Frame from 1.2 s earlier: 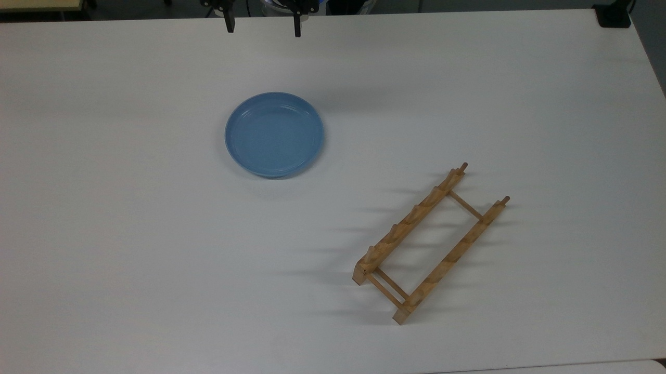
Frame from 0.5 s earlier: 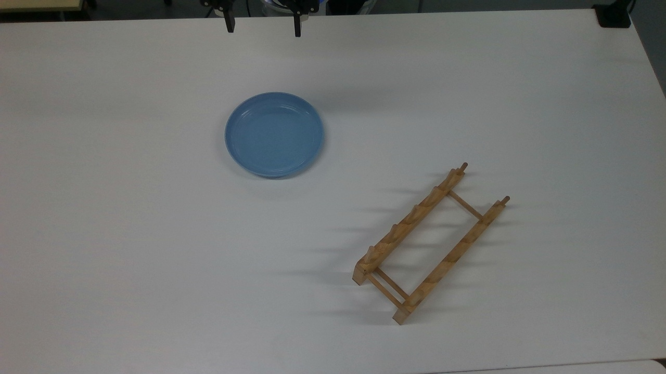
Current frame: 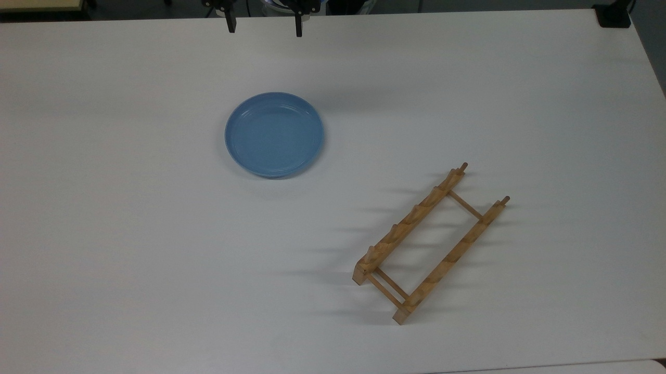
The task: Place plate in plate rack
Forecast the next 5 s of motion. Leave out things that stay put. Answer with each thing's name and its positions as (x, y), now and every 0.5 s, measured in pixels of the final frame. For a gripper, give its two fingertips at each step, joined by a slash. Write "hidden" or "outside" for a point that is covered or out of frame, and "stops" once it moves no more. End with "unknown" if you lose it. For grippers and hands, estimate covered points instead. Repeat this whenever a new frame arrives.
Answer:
blue plate: (274, 135) (274, 135) (274, 135) (274, 135) (273, 136) (269, 144) (268, 161) (271, 160) (291, 148) (349, 148) (404, 182)
gripper: (236, 30)/(297, 34) (239, 33)/(295, 22) (216, 75)/(264, 67) (200, 111)/(244, 106) (207, 140)/(246, 143) (224, 148)/(234, 151) (220, 153)/(226, 154) (210, 144)/(213, 145) (220, 120)/(224, 120) (293, 93)/(297, 95) (354, 124)/(358, 126)

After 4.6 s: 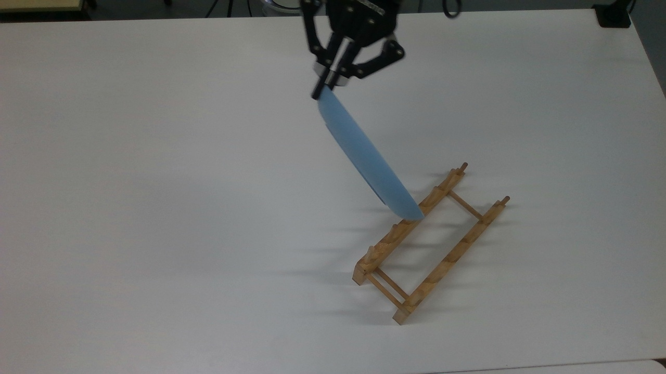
blue plate: (367, 155) (417, 192) (445, 207) (452, 221) (450, 226) (442, 231) (430, 236) stops
gripper: (311, 96)/(315, 98) (367, 136)/(370, 138) (400, 158)/(403, 160) (410, 175)/(413, 176) (408, 184)/(411, 186) (404, 186)/(410, 190) (392, 176)/(422, 194) (380, 153)/(434, 182) (365, 77)/(428, 99) (347, 11)/(402, 32) (282, 11)/(334, 24)

